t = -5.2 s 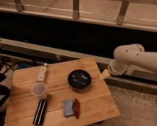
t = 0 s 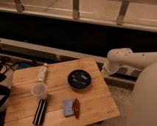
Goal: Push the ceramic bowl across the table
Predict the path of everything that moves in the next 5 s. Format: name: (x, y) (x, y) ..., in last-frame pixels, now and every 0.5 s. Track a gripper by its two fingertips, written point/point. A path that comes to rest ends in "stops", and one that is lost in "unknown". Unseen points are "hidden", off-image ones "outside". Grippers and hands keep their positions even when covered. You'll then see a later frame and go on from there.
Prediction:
robot gripper: (102, 77)/(101, 76) (100, 77)/(99, 76) (98, 77)/(97, 76) (96, 77)/(95, 76) (95, 77)/(94, 76) (93, 77)/(92, 76) (91, 77)/(90, 76) (89, 77)/(88, 76) (87, 77)/(86, 76) (85, 77)/(84, 76) (83, 77)/(82, 76)

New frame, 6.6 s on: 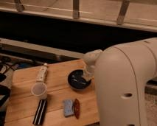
black ceramic bowl: (79, 80) (79, 80) (79, 80) (79, 80) (77, 80) (75, 80) (74, 80) (73, 80) (71, 79) (69, 79) (68, 78)
robot gripper: (83, 77)/(82, 76) (96, 77)/(95, 75) (101, 81)/(100, 79) (98, 83)/(97, 81) (92, 83)/(91, 81) (89, 83)/(88, 81) (87, 83)/(87, 81) (86, 83)/(85, 81) (84, 83)/(83, 81) (82, 83)/(81, 80) (80, 83)/(80, 80)

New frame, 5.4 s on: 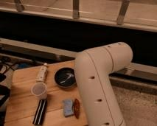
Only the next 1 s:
black ceramic bowl: (66, 78) (64, 77) (62, 75)
robot gripper: (78, 82)/(77, 80) (74, 83)/(74, 81) (69, 84)/(71, 81)

